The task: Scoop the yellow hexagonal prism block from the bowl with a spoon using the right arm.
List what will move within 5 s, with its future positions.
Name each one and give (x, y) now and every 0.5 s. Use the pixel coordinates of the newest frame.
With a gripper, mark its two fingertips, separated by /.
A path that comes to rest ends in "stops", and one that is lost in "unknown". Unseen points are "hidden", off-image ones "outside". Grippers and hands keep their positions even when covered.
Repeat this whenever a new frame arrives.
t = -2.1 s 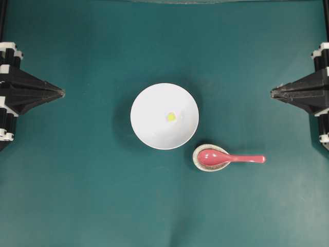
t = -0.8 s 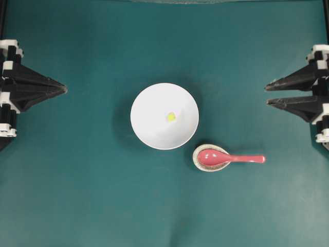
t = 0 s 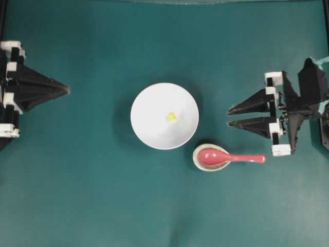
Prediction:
robot's right gripper: (234, 130)/(232, 104) (240, 156)/(236, 132) (239, 165)/(237, 142) (239, 169)/(236, 146) stops

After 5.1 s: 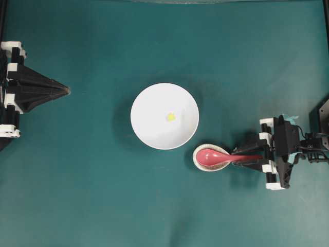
red spoon: (227, 158) (227, 158) (226, 156) (219, 148) (205, 133) (198, 122) (196, 114) (194, 108) (192, 110) (189, 112) (186, 114)
robot's right gripper: (238, 169)/(236, 146) (237, 168)/(236, 147) (237, 165)/(236, 147) (231, 159)/(229, 140) (221, 136)/(221, 117) (210, 125)/(211, 107) (205, 119)/(208, 103) (204, 115)/(210, 99) (200, 117)/(206, 101) (202, 118)/(207, 101) (197, 118)/(202, 103)

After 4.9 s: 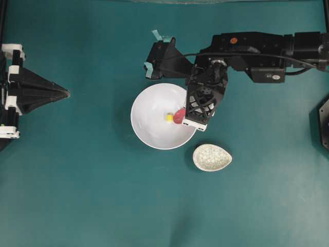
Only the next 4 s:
red spoon: (187, 113) (180, 114) (171, 113) (163, 112) (158, 112) (161, 110) (167, 107) (170, 105) (170, 101)
yellow hexagonal block: (169, 118) (161, 117) (152, 114) (144, 114) (141, 114) (147, 112) (154, 108) (155, 105) (154, 101)
robot's right gripper: (197, 118)/(203, 102) (190, 121)/(195, 105) (180, 119)/(185, 103) (170, 116)/(175, 100) (163, 117)/(168, 101) (170, 115)/(175, 100) (179, 113)/(184, 98) (182, 111)/(187, 95) (183, 108)/(188, 93)

